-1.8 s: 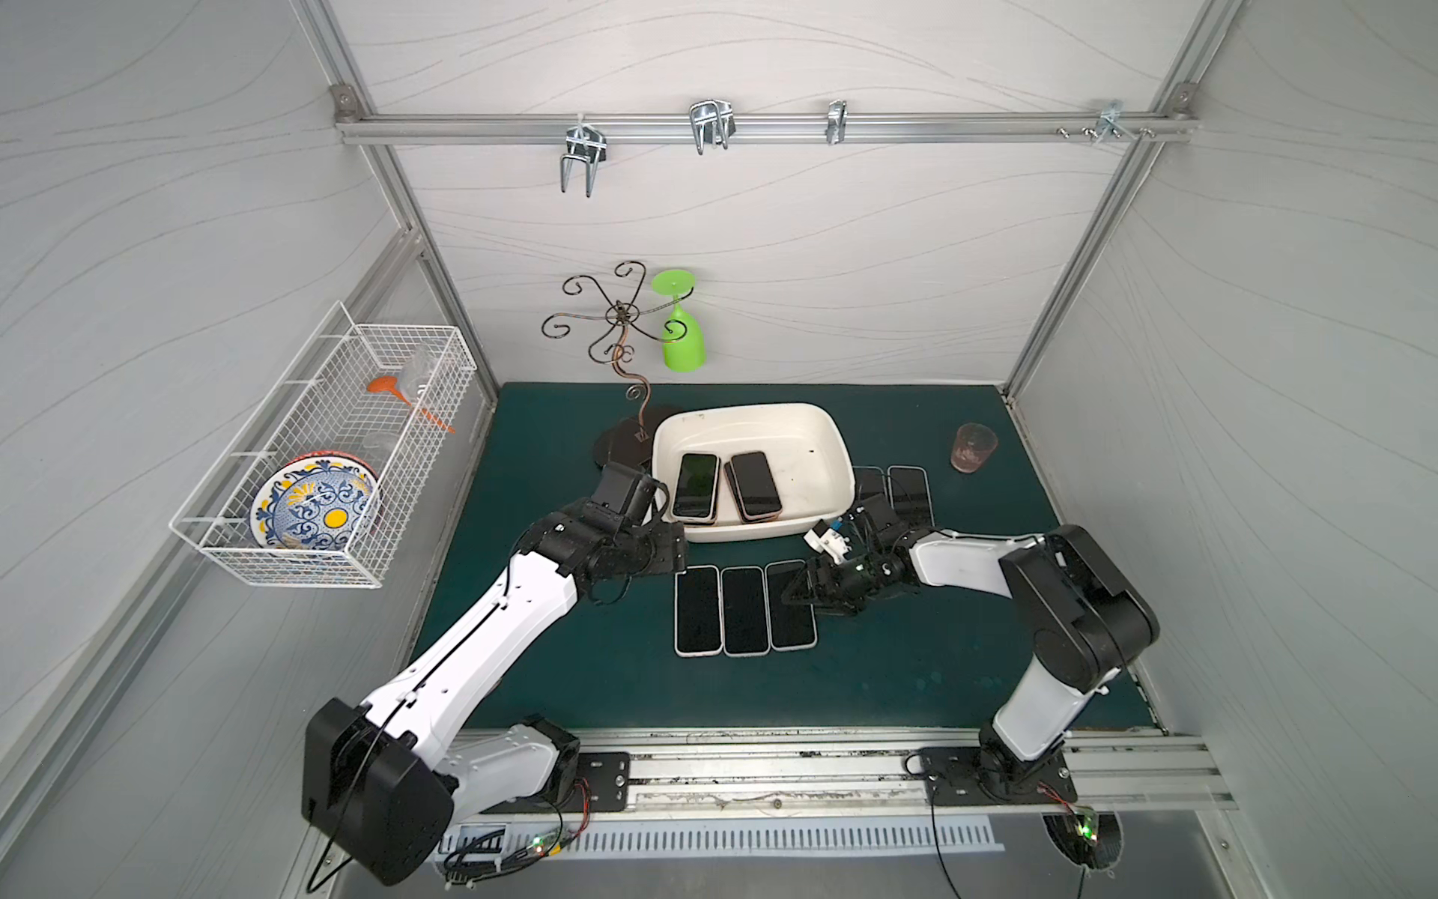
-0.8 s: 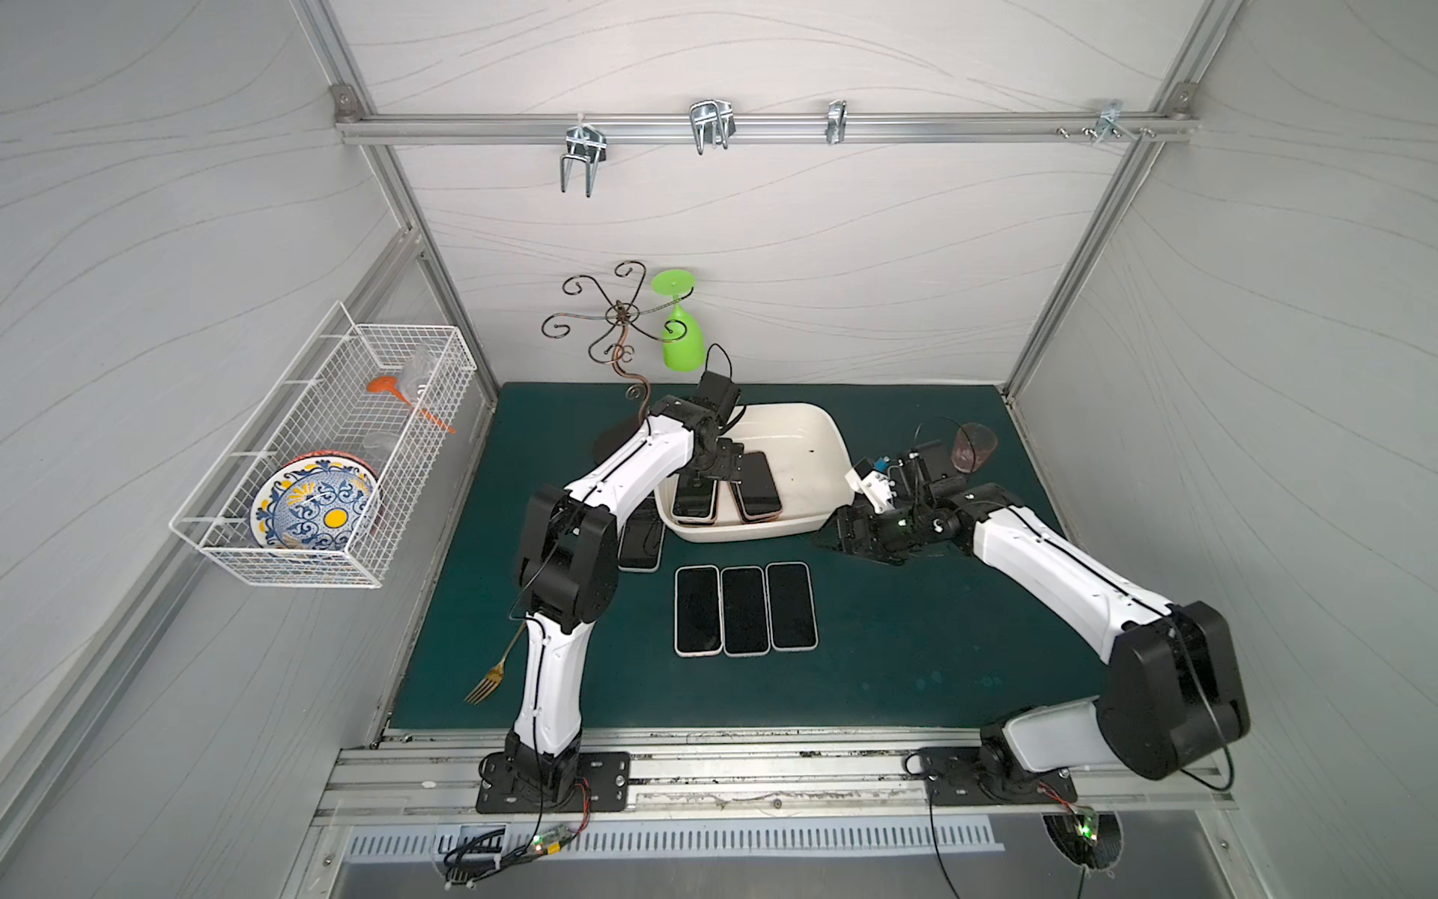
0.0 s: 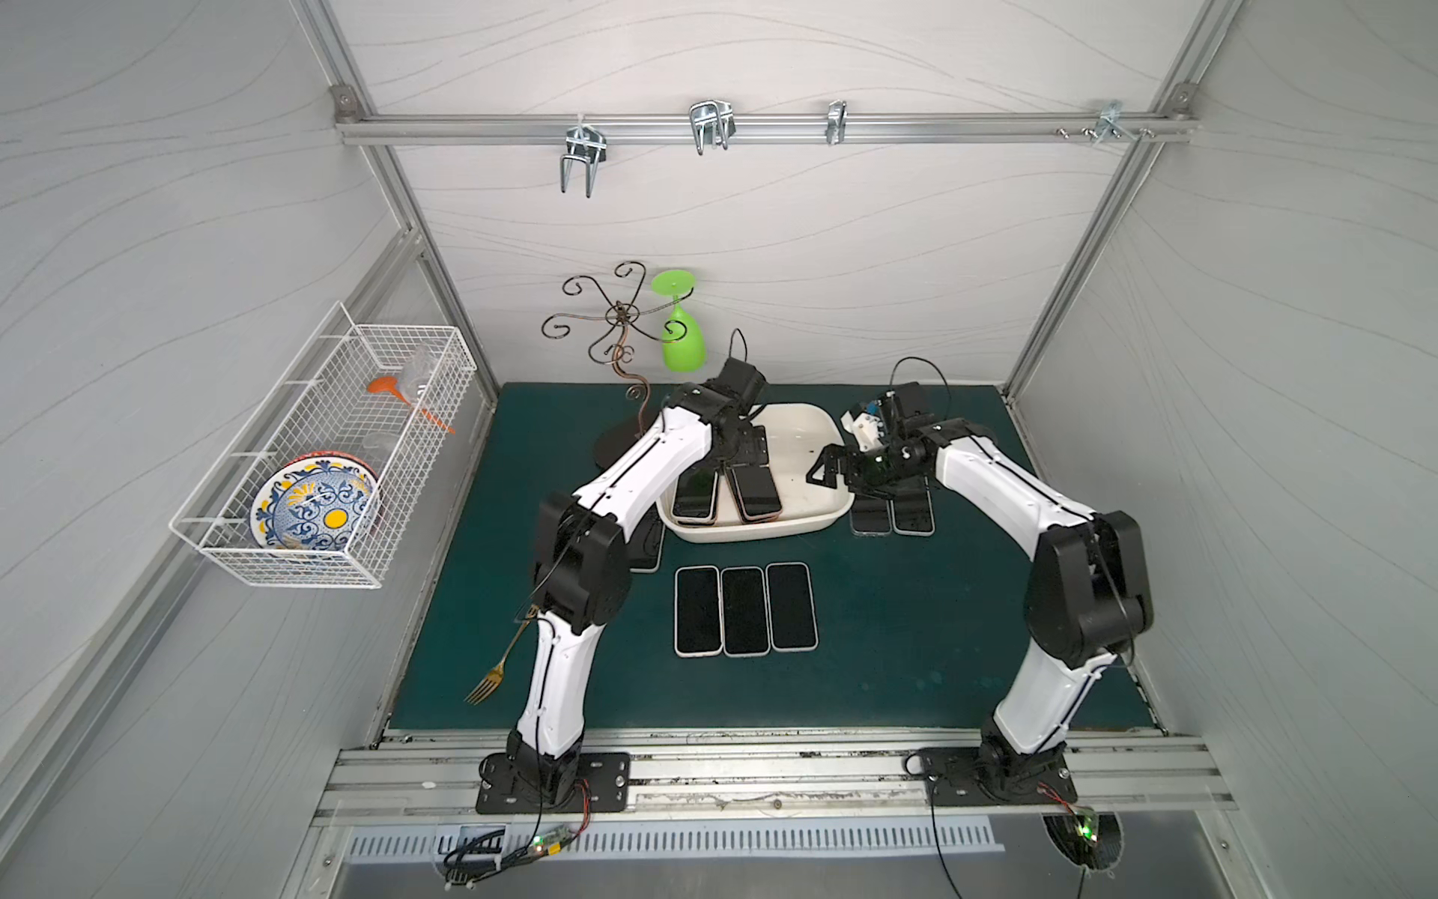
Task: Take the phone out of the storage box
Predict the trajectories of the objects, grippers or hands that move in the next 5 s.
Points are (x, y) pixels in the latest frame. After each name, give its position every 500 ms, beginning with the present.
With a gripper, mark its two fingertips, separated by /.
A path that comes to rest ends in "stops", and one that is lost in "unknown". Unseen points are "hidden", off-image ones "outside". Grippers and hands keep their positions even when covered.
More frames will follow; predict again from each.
left gripper: (721, 465)/(766, 465) (670, 454)/(710, 441) (670, 463)/(709, 450) (669, 472)/(706, 457) (671, 476)/(701, 458) (686, 472)/(708, 447) (705, 467)/(730, 435) (723, 474)/(743, 442) (730, 481)/(746, 454) (730, 484)/(744, 463) (734, 471)/(744, 453)
right gripper: (809, 481)/(827, 454) (744, 481)/(755, 456) (745, 487)/(745, 464) (751, 491)/(741, 469) (765, 484)/(752, 462) (762, 475)/(751, 452) (762, 478)/(753, 456) (763, 481)/(755, 458) (761, 476)/(757, 455) (756, 472)/(762, 449) (770, 467)/(774, 441)

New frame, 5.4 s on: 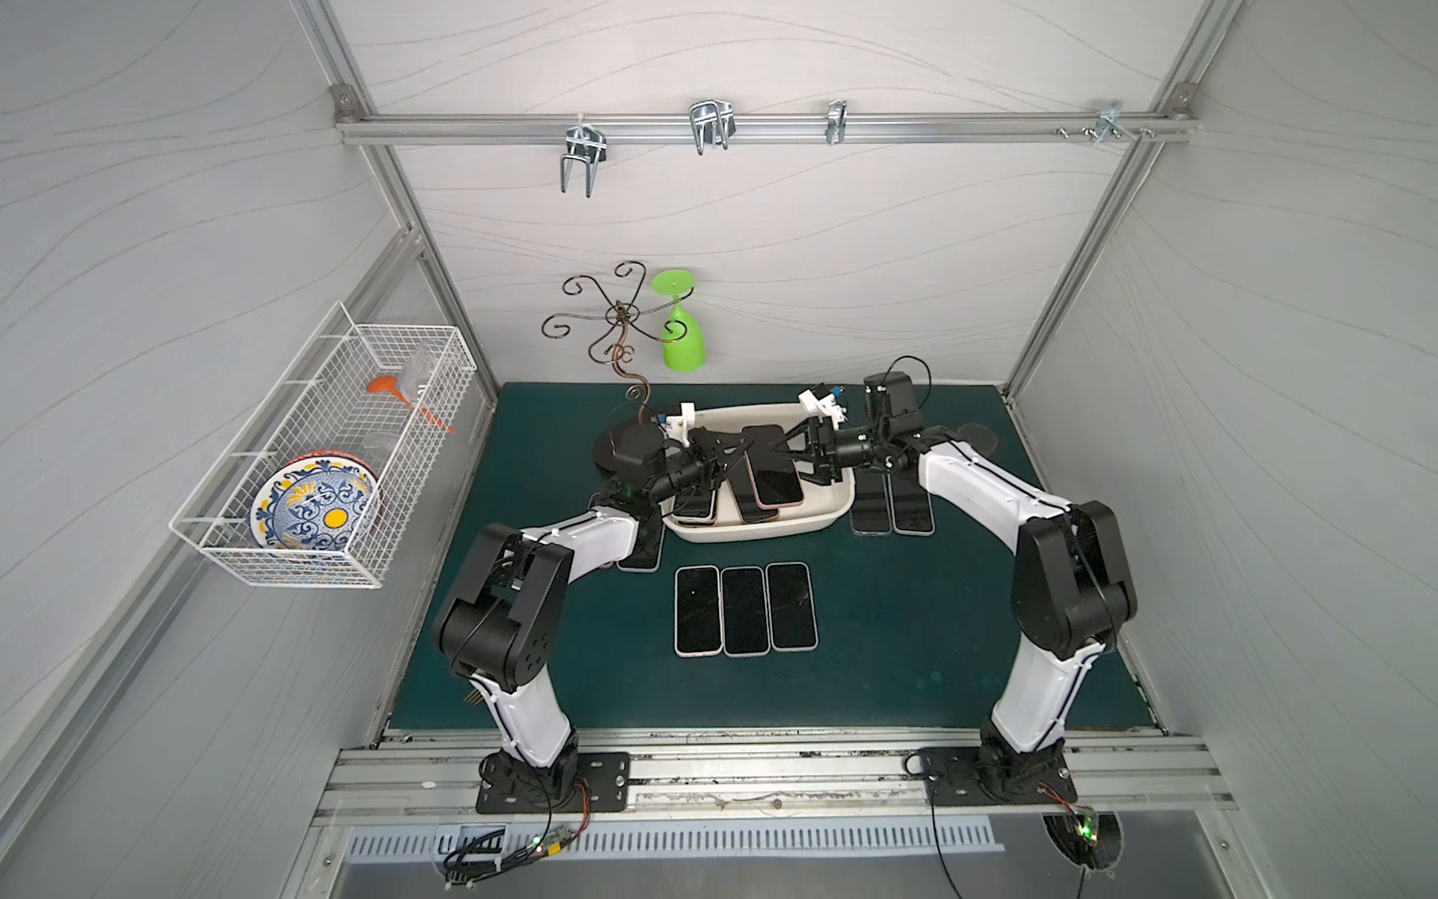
black phone with pink case: (771, 465) (777, 461) (807, 512) (828, 569) (834, 591) stops
left gripper: (737, 458)/(744, 443) (744, 447)/(759, 409) (730, 445)/(736, 416) (714, 450)/(722, 427) (708, 452)/(717, 432) (708, 453)/(717, 433) (695, 462)/(706, 440) (677, 471)/(690, 446) stops
right gripper: (786, 465)/(784, 436) (773, 465)/(784, 452) (806, 516)/(814, 504) (830, 571)/(838, 558) (838, 593)/(845, 580) (834, 595)/(845, 579) (820, 555)/(827, 533) (795, 499)/(791, 473) (767, 486)/(757, 463) (760, 490)/(749, 469) (746, 499)/(735, 476)

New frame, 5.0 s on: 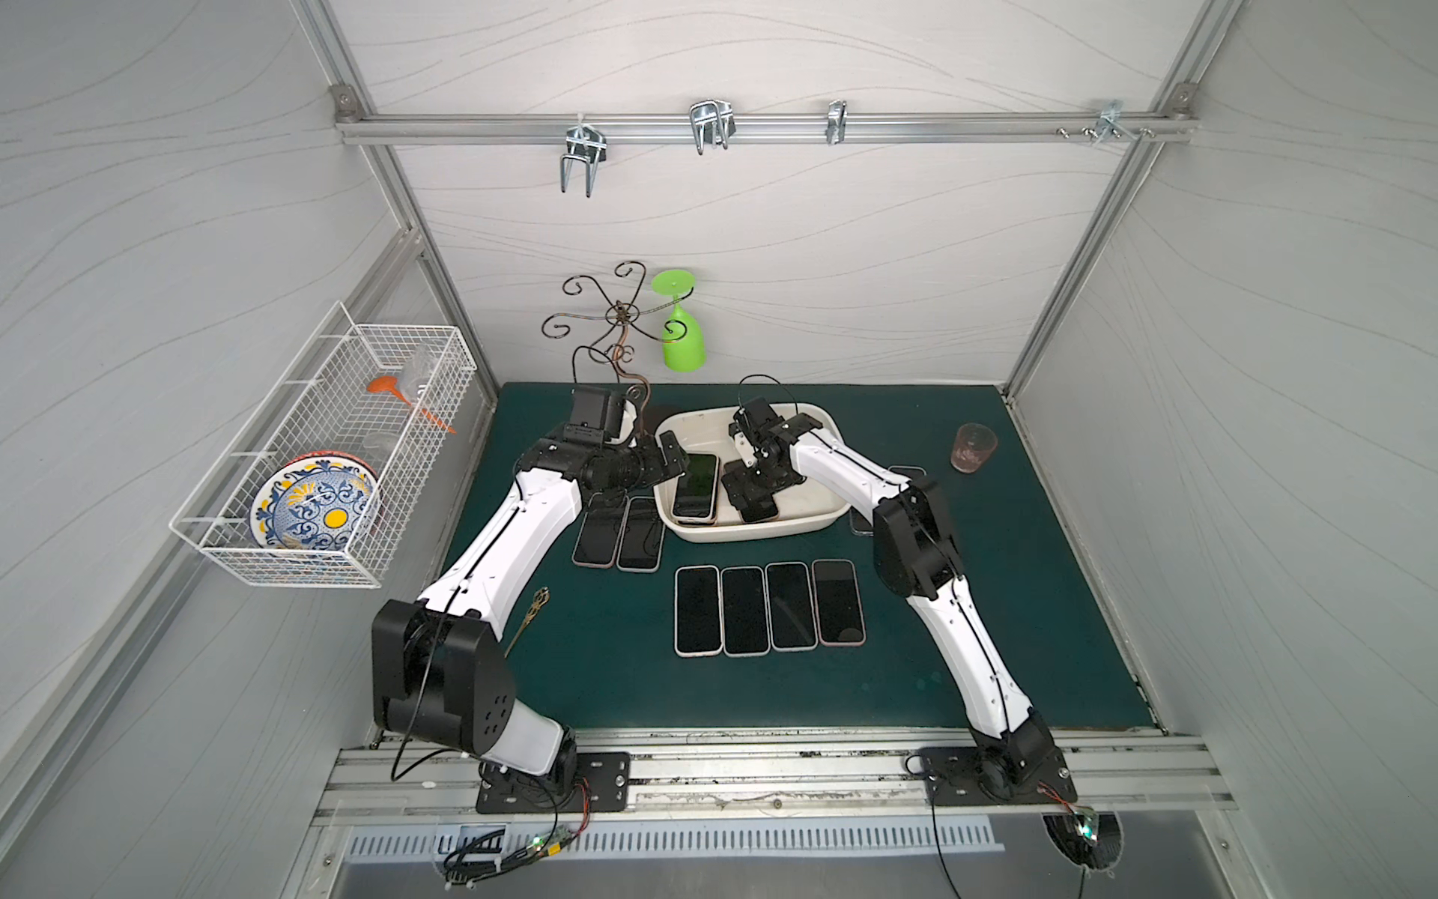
black phone with pale pink case: (750, 488) (751, 488) (760, 483) (773, 473) (767, 471) (764, 473) (766, 471) (768, 468) (763, 464) (788, 496) (882, 580)
left gripper: (672, 476)/(685, 454) (670, 477)/(683, 455) (677, 471)/(691, 449) (699, 452)/(716, 429) (715, 448)/(735, 423) (723, 458)/(740, 434) (728, 455)/(742, 436) (733, 452)/(743, 438) (730, 442)/(737, 423) (724, 433)/(724, 395) (703, 428)/(714, 392)
right gripper: (746, 499)/(735, 476) (748, 498)/(736, 476) (759, 493)/(747, 470) (769, 484)/(759, 461) (759, 482)/(751, 458) (756, 481)/(752, 456) (768, 474)/(764, 447) (779, 467)/(776, 438) (768, 454)/(777, 441) (798, 480)/(807, 468) (896, 562)/(901, 546)

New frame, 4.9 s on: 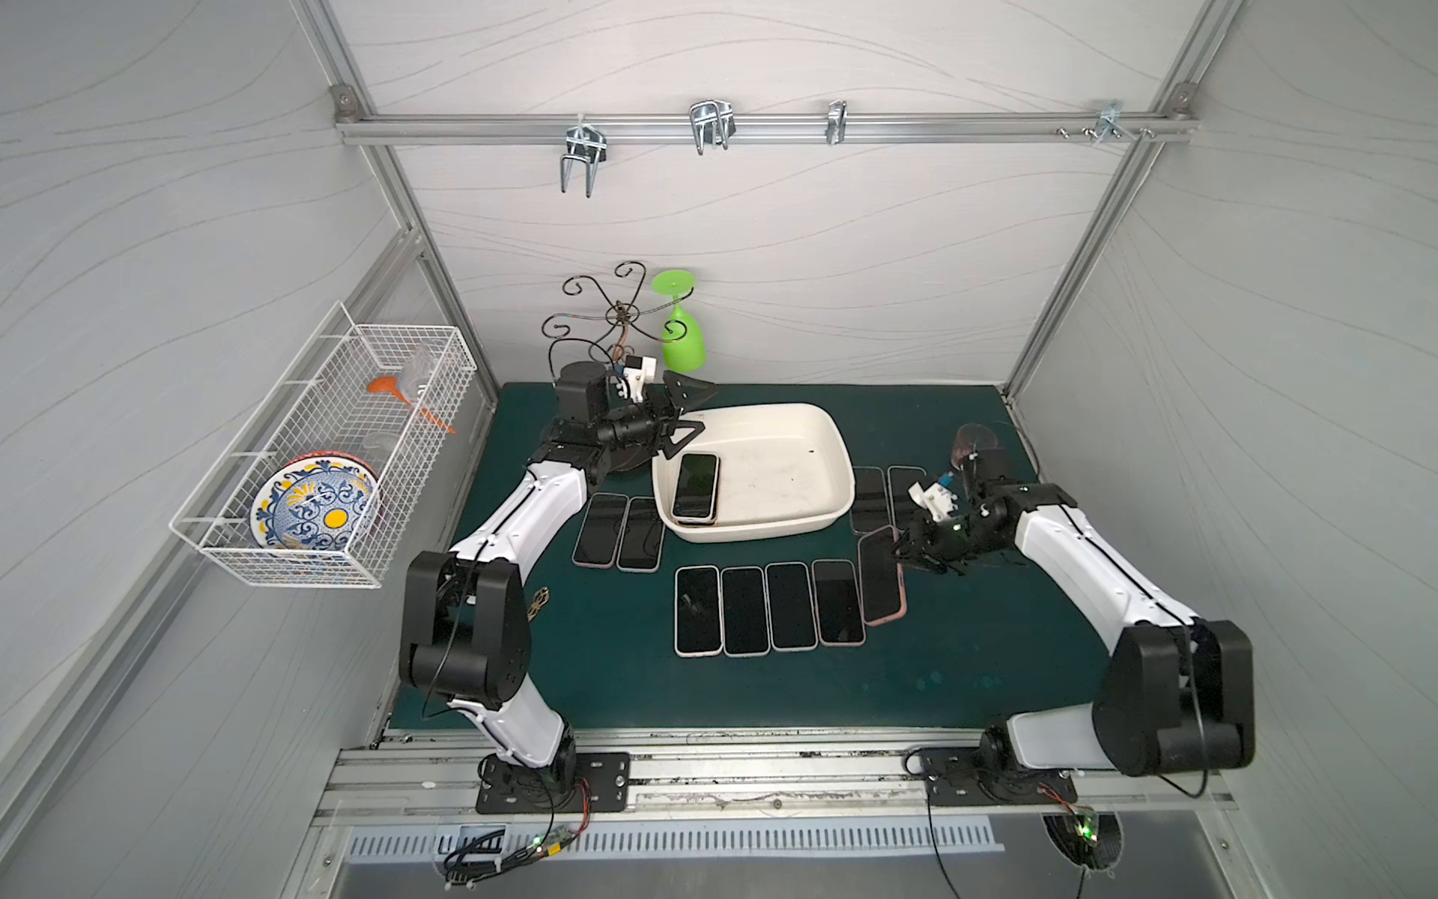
black phone with white case: (697, 485) (697, 485) (697, 485) (697, 485) (697, 485) (697, 485) (697, 485) (697, 485) (697, 483) (700, 467) (723, 469)
left gripper: (703, 427)/(715, 391) (701, 433)/(710, 397) (701, 439)/(711, 405) (699, 445)/(715, 413) (701, 447)/(720, 433) (685, 474)/(728, 476) (680, 489)/(726, 491) (679, 496)/(728, 499) (679, 492)/(726, 495) (679, 476)/(726, 479) (682, 464)/(726, 464)
right gripper: (896, 557)/(901, 542) (894, 578)/(901, 565) (883, 571)/(890, 556) (885, 582)/(894, 561) (885, 562)/(893, 534) (882, 517)/(880, 486) (857, 519)/(862, 488) (851, 519)/(860, 488) (842, 515)/(849, 485) (819, 486)/(796, 464) (811, 478)/(789, 458)

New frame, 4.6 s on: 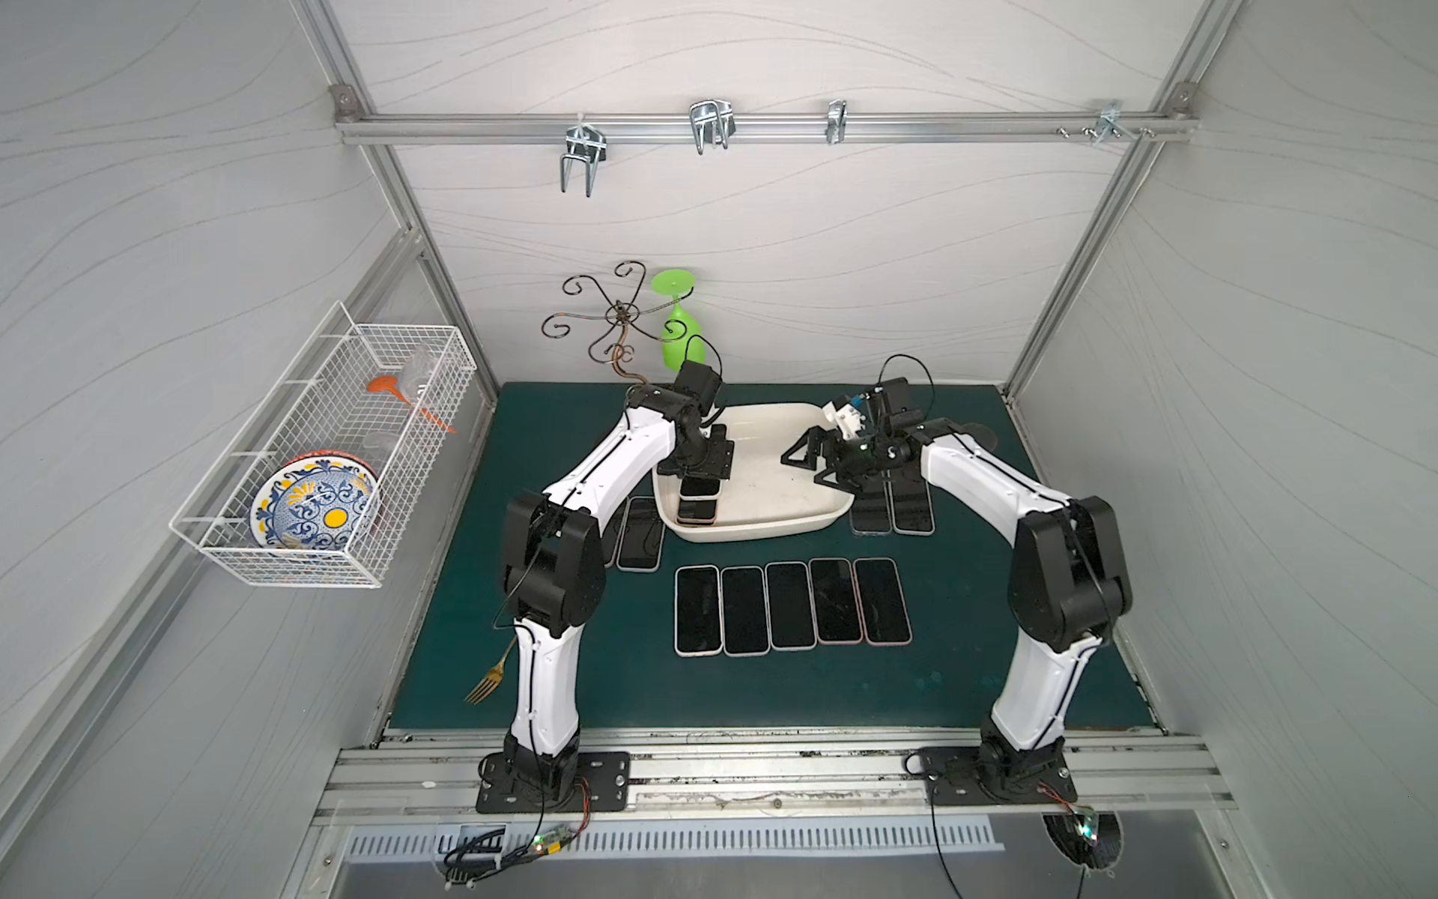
black phone with white case: (701, 463) (732, 471) (762, 479) (811, 501) (935, 580) (925, 589) stops
left gripper: (679, 472)/(726, 474) (683, 462)/(727, 461) (687, 451)/(727, 447) (691, 442)/(728, 435) (694, 438)/(726, 427) (691, 443)/(726, 434) (688, 447)/(725, 438) (685, 449)/(723, 441) (684, 456)/(723, 448) (683, 468)/(727, 465) (688, 482)/(735, 484)
right gripper: (813, 479)/(782, 458) (810, 477)/(791, 458) (807, 476)/(801, 458) (825, 487)/(830, 472) (930, 553)/(935, 537) (920, 562)/(928, 549) (929, 567)/(919, 553) (946, 571)/(910, 553) (940, 572)/(903, 556) (938, 553)/(907, 534) (929, 498)/(919, 468)

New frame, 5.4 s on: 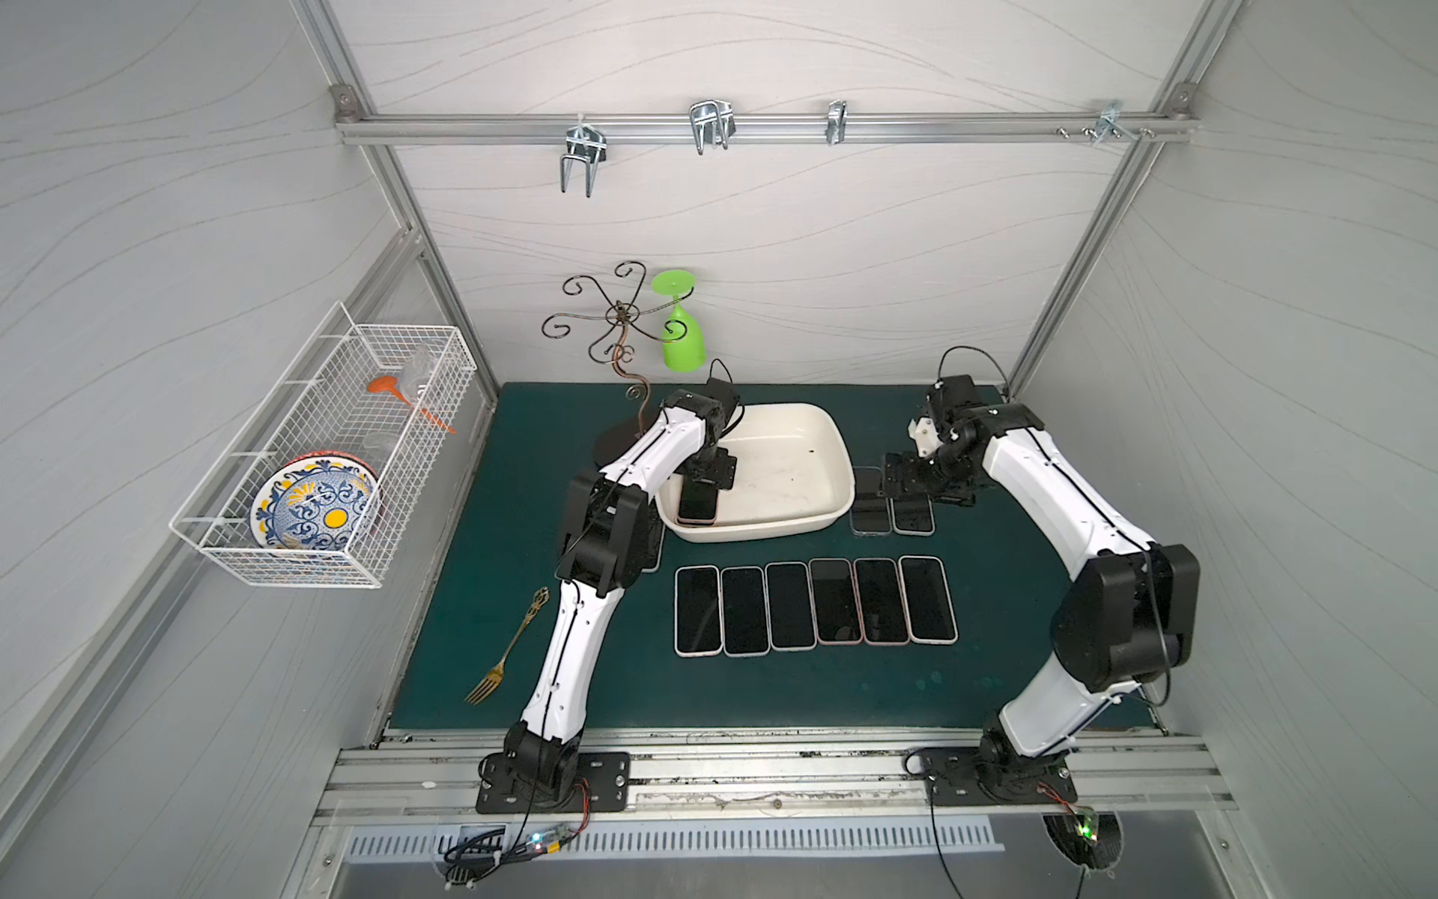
black phone with light rim: (699, 488) (699, 488) (699, 488) (699, 480) (699, 459) (702, 468) (708, 474) (707, 470) (701, 466) (700, 442) (703, 449)
left gripper: (683, 485)/(730, 488) (684, 485)/(734, 486) (683, 485)/(733, 485) (679, 479)/(726, 481) (679, 457)/(726, 457) (679, 464)/(727, 462) (685, 472)/(732, 472) (684, 467)/(729, 467) (678, 463)/(723, 462) (677, 433)/(722, 431) (681, 441)/(726, 438)
right gripper: (894, 494)/(888, 463) (880, 490)/(876, 458) (863, 492)/(862, 459) (841, 500)/(835, 472) (814, 507)/(785, 491) (767, 495)/(737, 475) (789, 502)/(755, 481) (795, 506)/(762, 486) (790, 507)/(757, 488) (751, 487)/(723, 470) (730, 481)/(708, 461)

